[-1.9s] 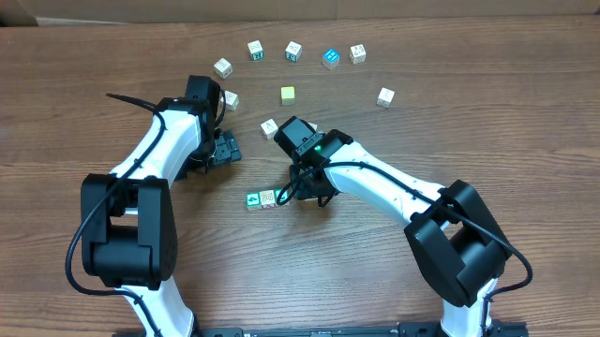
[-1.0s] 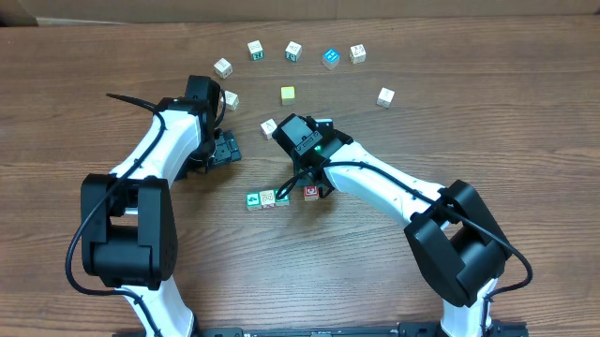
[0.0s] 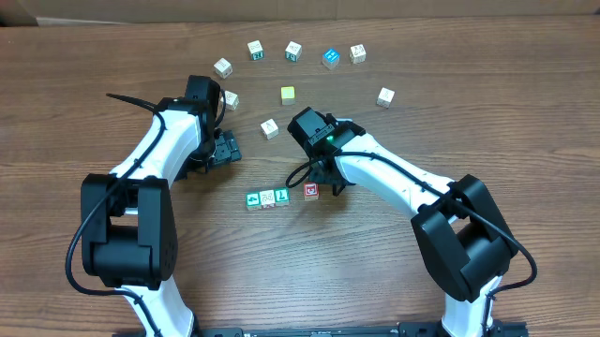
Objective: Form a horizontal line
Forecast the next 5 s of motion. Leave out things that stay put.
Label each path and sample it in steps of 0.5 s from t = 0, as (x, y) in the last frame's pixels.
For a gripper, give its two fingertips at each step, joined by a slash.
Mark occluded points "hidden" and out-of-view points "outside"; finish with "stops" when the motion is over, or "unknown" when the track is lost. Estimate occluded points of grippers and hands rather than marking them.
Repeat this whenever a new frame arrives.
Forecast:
red letter block: (311, 192) (311, 192) (311, 192) (310, 192) (305, 193) (302, 193) (301, 194) (299, 194) stops
robot's right gripper: (330, 172)/(346, 172) (337, 175)/(337, 175) (333, 181)/(333, 181) (325, 185)/(325, 185) (316, 186)/(316, 186) (315, 187)/(315, 187) (316, 188)/(316, 188) (311, 189)/(311, 189) stops

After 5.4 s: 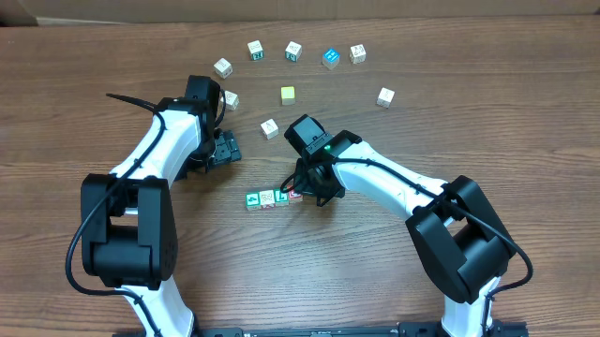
robot's left gripper: (187, 173)/(227, 159) (187, 173)/(227, 159) (187, 173)/(227, 159) (187, 173)/(227, 159) (192, 158)/(231, 142) (213, 176)/(214, 176) (219, 201)/(219, 201) (228, 203)/(228, 203) (235, 201)/(235, 201) stops
robot's right gripper: (312, 188)/(313, 188) (329, 174)/(341, 176) (346, 168)/(363, 172) (346, 168)/(361, 172) (345, 166)/(360, 169) (347, 168)/(360, 171) (349, 172)/(349, 172) (329, 181)/(329, 181) (322, 184)/(322, 184) (316, 187)/(316, 187) (316, 187)/(316, 187)

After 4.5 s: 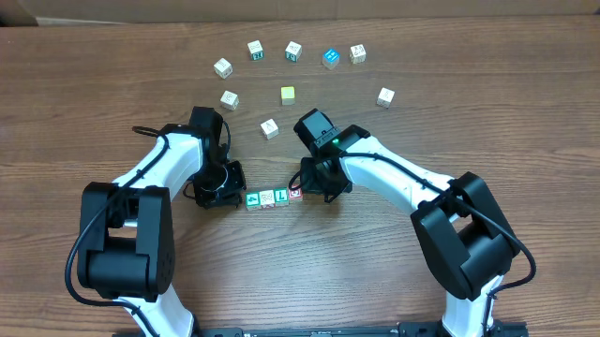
robot's left gripper: (238, 202)/(238, 202) (240, 203)/(240, 203) (240, 202)/(240, 202) (245, 201)/(245, 201) (247, 197)/(247, 197) (249, 195)/(249, 195) (248, 195)/(248, 195) (248, 195)/(248, 195) (233, 189)/(235, 189) (206, 189)/(246, 179) (206, 189)/(246, 179)
robot's right gripper: (316, 187)/(316, 187) (316, 187)/(316, 187) (315, 188)/(315, 188) (313, 190)/(313, 190) (311, 191)/(311, 191) (312, 191)/(312, 191) (312, 191)/(312, 191) (319, 186)/(320, 186) (351, 160)/(368, 164) (349, 146)/(389, 157) (345, 138)/(384, 150)

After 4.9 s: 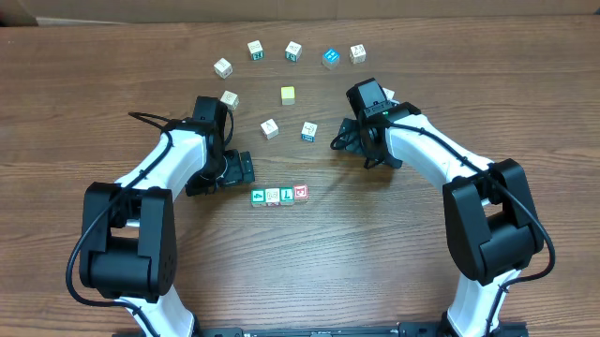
robot's left gripper: (206, 189)/(246, 179) (206, 189)/(246, 179) (194, 157)/(237, 146) (177, 117)/(229, 119) (190, 170)/(236, 176) (191, 190)/(237, 197) (184, 199)/(232, 205) (179, 195)/(228, 202) stops
robot's right gripper: (347, 141)/(386, 152) (345, 137)/(384, 149) (345, 137)/(384, 149) (345, 137)/(384, 149) (345, 138)/(384, 150) (345, 138)/(384, 149) (345, 138)/(384, 150) (345, 138)/(384, 150) (345, 138)/(384, 150) (345, 138)/(384, 150) (346, 128)/(387, 141)

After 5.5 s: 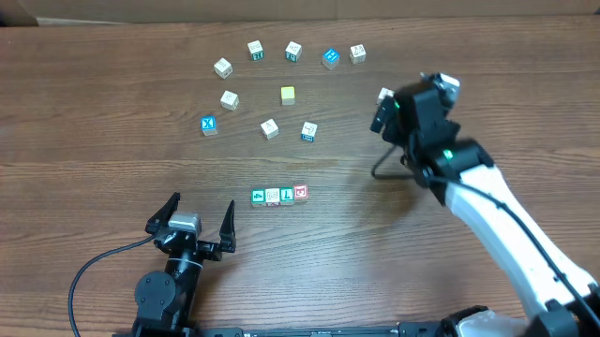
robot's right gripper: (389, 111)/(433, 127) (404, 153)/(449, 159) (413, 188)/(454, 193) (414, 190)/(456, 193) (414, 198)/(455, 201) (417, 194)/(459, 195) (423, 189)/(467, 188) (427, 187)/(472, 185) stops

